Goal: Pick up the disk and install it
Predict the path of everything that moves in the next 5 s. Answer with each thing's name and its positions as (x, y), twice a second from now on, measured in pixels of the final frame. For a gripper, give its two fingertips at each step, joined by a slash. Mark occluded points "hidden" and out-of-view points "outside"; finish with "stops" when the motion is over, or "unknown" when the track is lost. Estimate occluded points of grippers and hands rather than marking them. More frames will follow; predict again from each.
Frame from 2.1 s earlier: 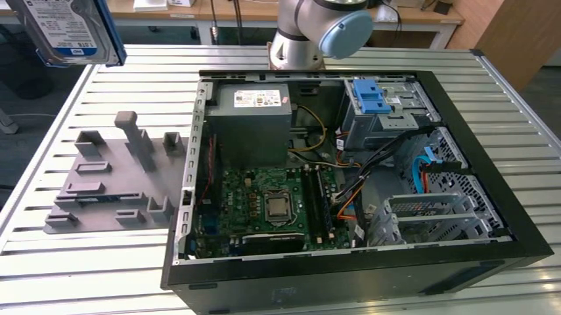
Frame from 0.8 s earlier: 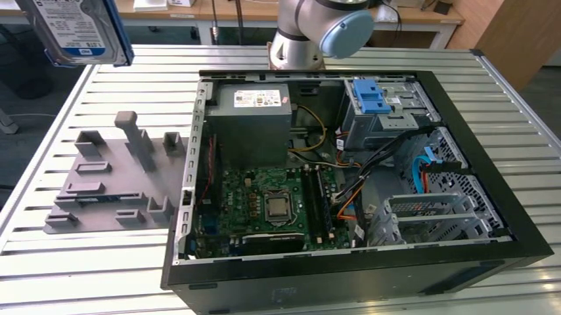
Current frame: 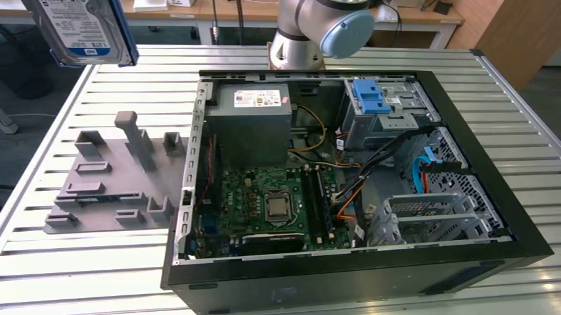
hard disk in blue caddy: (76, 14) (79, 14) (83, 14) (87, 14) (91, 14) (95, 14) (99, 14) (103, 14) (107, 14) (111, 14) (115, 14)

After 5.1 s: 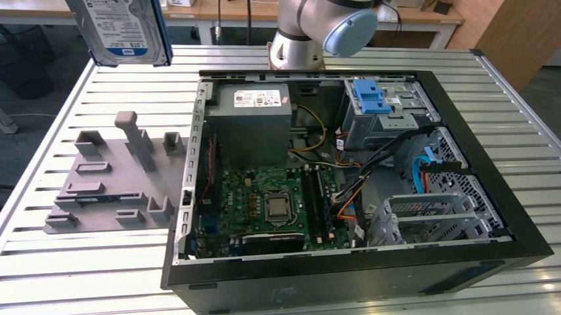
hard disk in blue caddy: (116, 14) (120, 14) (124, 14) (128, 14) (132, 14) (137, 14) (141, 14) (145, 14) (149, 14) (154, 14) (159, 14)

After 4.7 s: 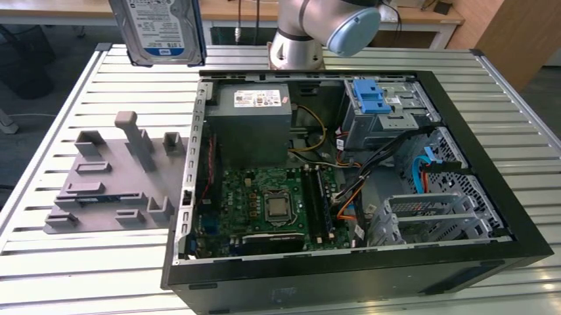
hard disk in blue caddy: (156, 14) (161, 14) (167, 14) (174, 14) (179, 15) (181, 17) (184, 20) (187, 22) (192, 25) (198, 27) (203, 30)
gripper: outside outside outside outside outside outside outside/(153, 3) outside/(158, 6) outside/(164, 9) (174, 1)/(170, 11) (179, 3)/(176, 14)

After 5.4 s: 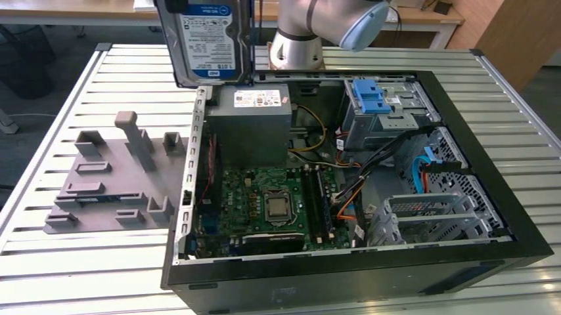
hard disk in blue caddy: (208, 31) (213, 34) (218, 37) (220, 38) (221, 40) (224, 42) (229, 45) (236, 47) (244, 48) (252, 49) (257, 52)
gripper: (184, 5)/(181, 15) (189, 7)/(186, 18) (194, 10)/(192, 21) (197, 10)/(195, 22) (198, 11)/(195, 22) (200, 14)/(197, 25) (205, 16)/(203, 28) (214, 17)/(212, 29) (223, 19)/(222, 31) (229, 21)/(228, 33) (233, 24)/(233, 36)

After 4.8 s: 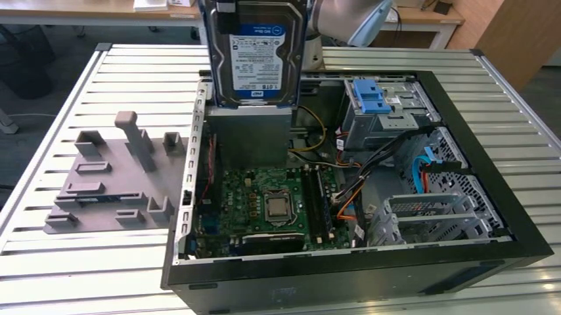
hard disk in blue caddy: (255, 51) (259, 54) (260, 54) (263, 57) (269, 59) (281, 59) (294, 60) (304, 61) (311, 62) (316, 63) (322, 63)
gripper: (232, 23)/(231, 35) (235, 24)/(235, 37) (235, 24)/(235, 37) (236, 28)/(236, 41) (243, 30)/(243, 43) (256, 30)/(256, 44) (267, 31)/(269, 44) (279, 32)/(281, 45) (281, 33)/(283, 47) (286, 34)/(288, 48) (293, 34)/(295, 48)

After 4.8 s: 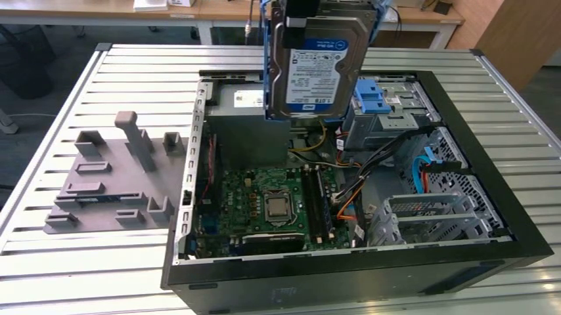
hard disk in blue caddy: (319, 63) (325, 64) (331, 64) (337, 63) (338, 63) (338, 64) (338, 65) (339, 67) (339, 69) stops
gripper: (290, 34)/(292, 48) (296, 34)/(299, 48) (303, 34)/(306, 48) (309, 34)/(312, 48) (311, 34)/(314, 48) (311, 35)/(314, 48) (311, 36)/(314, 49) (311, 37)/(315, 51) (312, 38)/(315, 52) stops

